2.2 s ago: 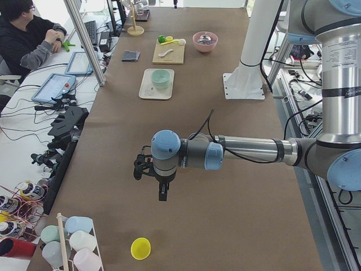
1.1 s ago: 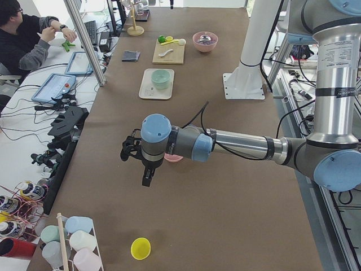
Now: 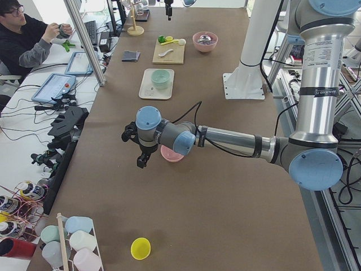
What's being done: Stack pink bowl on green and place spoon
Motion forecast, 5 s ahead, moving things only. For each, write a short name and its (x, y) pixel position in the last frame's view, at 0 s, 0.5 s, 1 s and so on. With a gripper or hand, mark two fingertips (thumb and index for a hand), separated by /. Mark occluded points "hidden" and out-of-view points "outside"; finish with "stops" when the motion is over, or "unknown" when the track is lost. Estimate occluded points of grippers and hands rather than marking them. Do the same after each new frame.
small pink bowl: (173, 152) (173, 152) (173, 152) hidden hidden hidden hidden hidden hidden (158, 99) (158, 91)
hand on the left: (56, 25)/(60, 27) (43, 23)/(46, 23) (33, 23)/(37, 21) (32, 24)/(36, 23) (32, 24)/(36, 23) (32, 24)/(36, 23) (32, 24)/(37, 23) (33, 24)/(37, 23) (33, 24)/(37, 23) (33, 24)/(38, 23) (35, 23)/(41, 23)
hand on the right: (63, 26)/(60, 29) (56, 40)/(56, 44) (51, 48)/(53, 54) stops
robot's left gripper: (145, 165)/(155, 149) (154, 165)/(163, 150) (158, 168)/(165, 154) (160, 164)/(165, 154) (162, 162)/(165, 157) (164, 160)/(167, 155) (165, 160)/(168, 155) (166, 157)/(167, 157) (167, 144)/(167, 144) (160, 116)/(160, 116) (160, 86)/(160, 85)
robot's right gripper: (169, 21)/(167, 16) (171, 30)/(169, 25) (172, 33)/(170, 28) stops

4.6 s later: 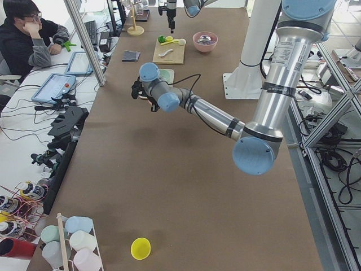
small pink bowl: (158, 99) (159, 89) (159, 78) (160, 72) (160, 73) stops
hand on the left: (33, 24)/(38, 23) (36, 22)/(41, 23) (39, 21)/(45, 23) (40, 20)/(46, 23) (38, 21)/(43, 21) (36, 21)/(40, 18) (39, 21)/(42, 17) (44, 22)/(51, 22) (36, 25)/(44, 29) stops
robot's left gripper: (158, 109)/(158, 108) (162, 82)/(162, 82) (162, 75)/(162, 74) (160, 78)/(160, 78) (161, 81)/(161, 80) (161, 81)/(161, 81) (161, 81)/(161, 81) (159, 84)/(159, 77) (156, 82)/(157, 71) (149, 97)/(151, 83) (145, 143)/(151, 127)
robot's right gripper: (172, 34)/(170, 28) (171, 34)/(169, 28) (171, 34)/(169, 28) (171, 34)/(169, 29) (171, 34)/(169, 29) (171, 34)/(169, 29) (171, 34)/(169, 29) (171, 34)/(169, 29) (171, 35)/(168, 29) (169, 39)/(166, 33) (169, 45)/(164, 40)

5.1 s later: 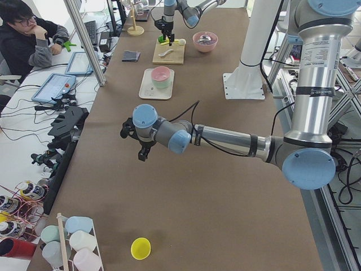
white spoon: (165, 53) (165, 53) (165, 53) (165, 53) (161, 53) (156, 53) (152, 53) (153, 58) (156, 64) (159, 70) (165, 74)
robot's left gripper: (146, 157)/(154, 140) (150, 178)/(159, 161) (150, 179)/(160, 162) (151, 180)/(160, 163) (151, 180)/(160, 163) (158, 192)/(165, 173) (166, 195)/(168, 174) (169, 195)/(171, 175) stops
robot's right gripper: (170, 46)/(164, 41) (172, 50)/(166, 45) (172, 53)/(168, 50) (170, 52)/(168, 51) (168, 52)/(167, 51) (164, 52)/(163, 50) (160, 53)/(159, 51) (160, 61)/(160, 60) (165, 72)/(165, 70) (168, 71)/(168, 69) (168, 72)/(167, 67)

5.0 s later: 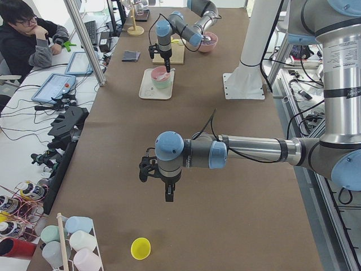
robot's left gripper: (170, 197)/(172, 176) (171, 197)/(172, 176) (175, 198)/(175, 177) (173, 196)/(173, 175) (168, 192)/(170, 171) (165, 186)/(167, 166) (165, 186)/(168, 165) (166, 188)/(169, 167) (168, 189)/(170, 169) stops
robot's right gripper: (168, 72)/(167, 67) (161, 66)/(160, 57) (147, 43)/(147, 35) (148, 19)/(148, 13) (161, 5)/outside (174, 6)/(173, 1) (178, 5)/outside stops

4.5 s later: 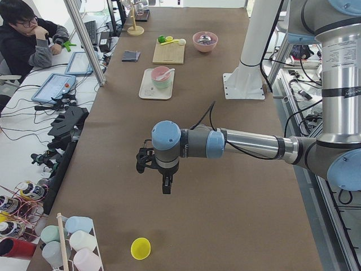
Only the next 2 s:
hand on the left: (37, 27)/(46, 30) (38, 26)/(44, 27) (38, 25)/(42, 23) (43, 26)/(46, 23) (58, 32)/(64, 33)

